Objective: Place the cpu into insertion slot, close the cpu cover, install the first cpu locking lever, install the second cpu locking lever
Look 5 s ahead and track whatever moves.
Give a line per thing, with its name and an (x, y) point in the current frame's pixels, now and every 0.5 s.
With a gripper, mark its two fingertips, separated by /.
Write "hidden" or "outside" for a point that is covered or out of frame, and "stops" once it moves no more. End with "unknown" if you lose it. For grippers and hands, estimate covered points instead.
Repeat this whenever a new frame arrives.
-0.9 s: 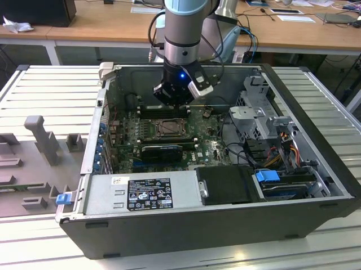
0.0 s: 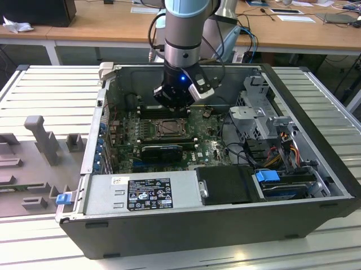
gripper: (176, 118)/(176, 118) (176, 118)/(176, 118) (176, 116)/(176, 116) (177, 120)/(177, 120) (177, 124)/(177, 124) (178, 127)/(178, 127) (174, 134)/(174, 134) (171, 132)/(171, 132) (168, 134)/(167, 134) (164, 136)/(164, 136) (163, 138)/(163, 138)

